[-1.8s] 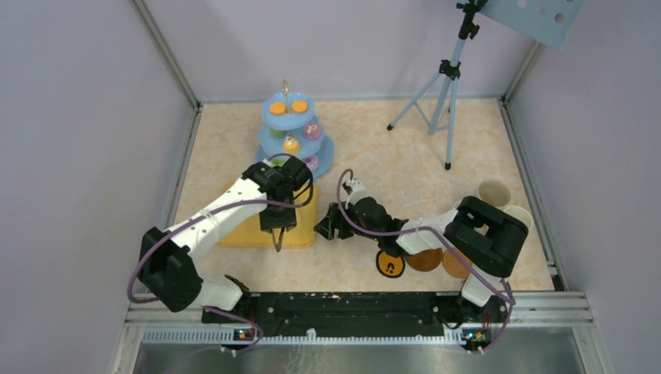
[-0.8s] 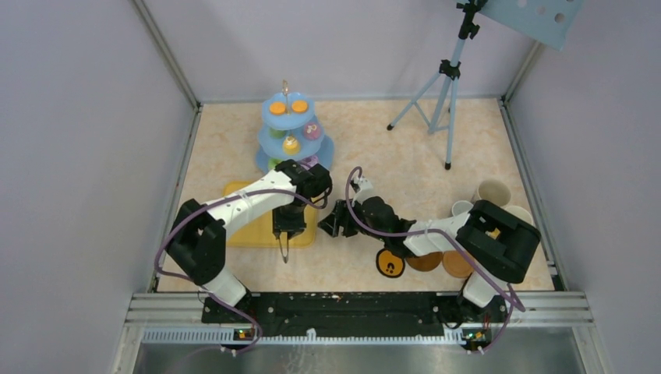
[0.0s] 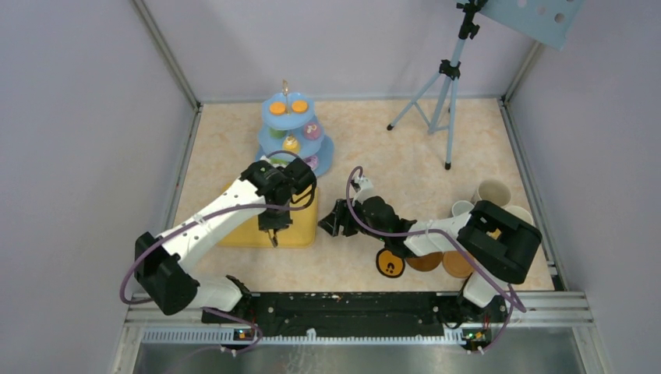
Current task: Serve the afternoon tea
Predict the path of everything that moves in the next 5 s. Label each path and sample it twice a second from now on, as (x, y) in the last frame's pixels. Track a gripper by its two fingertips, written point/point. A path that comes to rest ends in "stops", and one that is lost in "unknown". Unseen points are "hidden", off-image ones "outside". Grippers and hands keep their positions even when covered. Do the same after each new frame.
metal tongs: (273, 232) (267, 221) (255, 208) (246, 180) (253, 157) (266, 151) (274, 152) (275, 152) (244, 178) (257, 216) (279, 236)
robot's left gripper: (268, 229)/(275, 229) (264, 214)/(272, 214) (254, 201)/(261, 200) (245, 161)/(253, 160) (256, 141)/(264, 140) (266, 137)/(274, 136) (273, 141)/(281, 141) (272, 139)/(284, 139) (236, 151)/(249, 148) (251, 220)/(260, 216) (274, 234)/(288, 227)
robot's right gripper: (319, 222)/(333, 218) (319, 222)/(333, 219) (320, 224)/(334, 220) (320, 226)/(334, 223) (320, 226)/(334, 223) (320, 226)/(334, 223) (320, 226)/(334, 223) (320, 226)/(334, 223) (320, 227)/(335, 223) (334, 209)/(352, 203) (358, 220)/(377, 215)

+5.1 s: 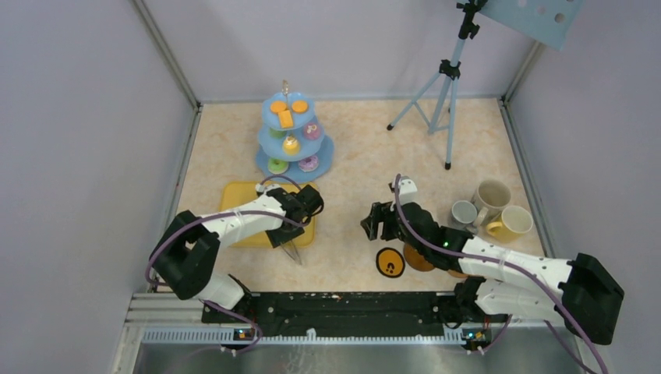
metal tongs: (285, 241) (285, 234) (281, 228) stops
orange coaster with black rim: (389, 263) (389, 263) hidden hidden hidden hidden hidden (369, 158) stops
small grey cup: (463, 216) (463, 216) (463, 216) (463, 216) (463, 216) hidden hidden (463, 216) (463, 216) (463, 216) (445, 201)
robot's left gripper: (276, 242)/(290, 235) (278, 240)/(303, 227) (276, 199)/(304, 191) (257, 145)/(292, 145) (215, 151)/(252, 145) (208, 158)/(246, 152) (205, 158)/(243, 151) (207, 157)/(245, 151) (208, 158)/(246, 152) (210, 157)/(248, 152) (214, 157)/(251, 152)
robot's right gripper: (363, 221)/(382, 217) (380, 238)/(402, 234) (380, 280)/(403, 272) (382, 273)/(405, 270) (364, 245)/(387, 243) (354, 187)/(375, 188) (353, 158)/(372, 157) (361, 167)/(383, 164) (425, 182)/(452, 181) (444, 206)/(463, 208) (447, 208)/(447, 208)

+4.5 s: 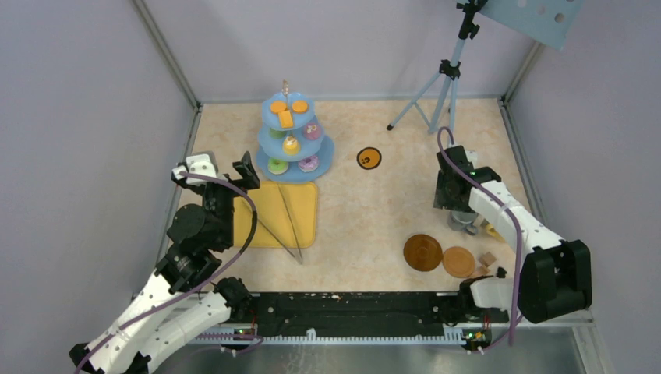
small grey cup: (463, 216) (443, 200) (424, 184) (388, 152) (377, 148) stops
dark brown wooden coaster: (422, 252) (422, 252) (422, 252) (422, 252) (422, 252) (422, 252) (422, 252) (422, 252) (422, 251) (411, 239) (377, 199)
robot's right gripper: (444, 207)/(462, 209) (447, 208)/(447, 208) (413, 176)/(414, 176) (371, 148)/(371, 147) (365, 150)/(365, 149) (363, 152)/(363, 152) (355, 151)/(373, 138) (405, 200)/(432, 199) (400, 244)/(425, 250) (384, 232)/(407, 236) (353, 192)/(373, 193)

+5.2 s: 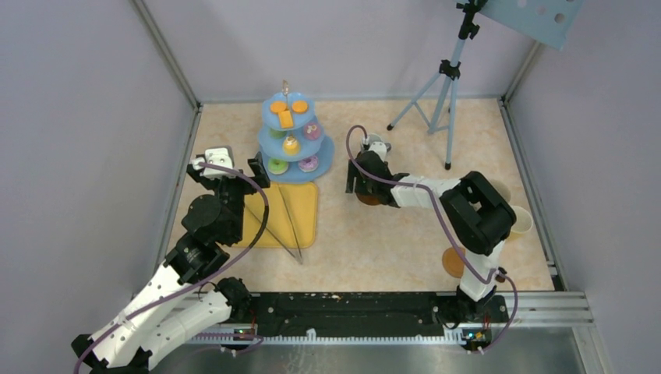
tall beige mug: (489, 200) (489, 200) (489, 200) (487, 203) (487, 206) (473, 190) (402, 175) (376, 169) (374, 175) stops
robot's right gripper: (349, 185)/(368, 185) (349, 183)/(371, 181) (450, 156)/(483, 168) (477, 165)/(496, 192) (488, 185)/(493, 198) (476, 181)/(477, 182) (390, 177)/(391, 176) (366, 167)/(368, 166) (363, 176)/(364, 175) (361, 178)/(362, 176) (357, 179)/(361, 175)

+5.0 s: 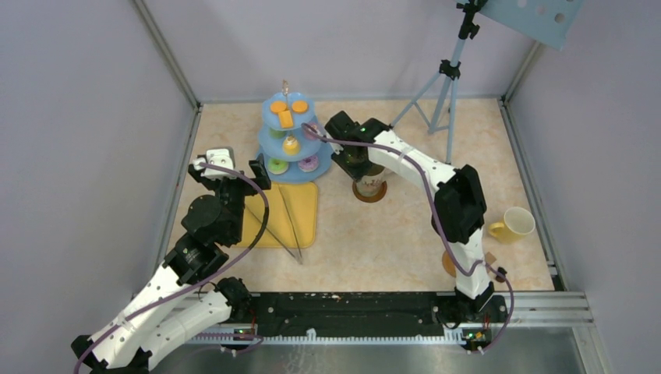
light brown cork coaster: (459, 261) (459, 261) (459, 261) (457, 261) (424, 246) (384, 232) (367, 226) (367, 226) (372, 221) stops
robot's right gripper: (357, 180)/(363, 174) (364, 183)/(389, 163) (415, 233)/(447, 241) (429, 241)/(453, 261) (407, 233)/(431, 246) (345, 214)/(362, 222) (342, 212)/(358, 217) (356, 212)/(374, 217) (366, 208)/(386, 213) (388, 189)/(415, 186) (386, 213)/(409, 217)

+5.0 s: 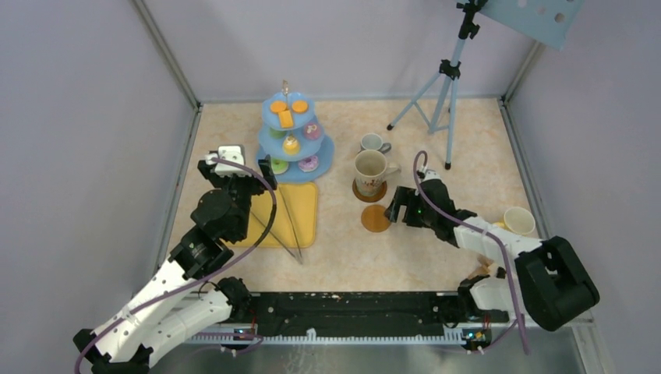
yellow mug: (514, 224) (514, 224) (514, 224) (514, 224) (514, 224) (506, 215) (499, 209) hidden hidden (370, 211) (370, 211)
robot's right gripper: (386, 213)/(408, 217) (370, 211)/(386, 215) (403, 175)/(430, 181) (506, 186)/(528, 212) (510, 201)/(521, 229) (509, 210)/(510, 211) (442, 183)/(443, 183) (386, 243)/(386, 241) (373, 228)/(373, 226) (372, 227)/(372, 225) (368, 225)/(368, 223)

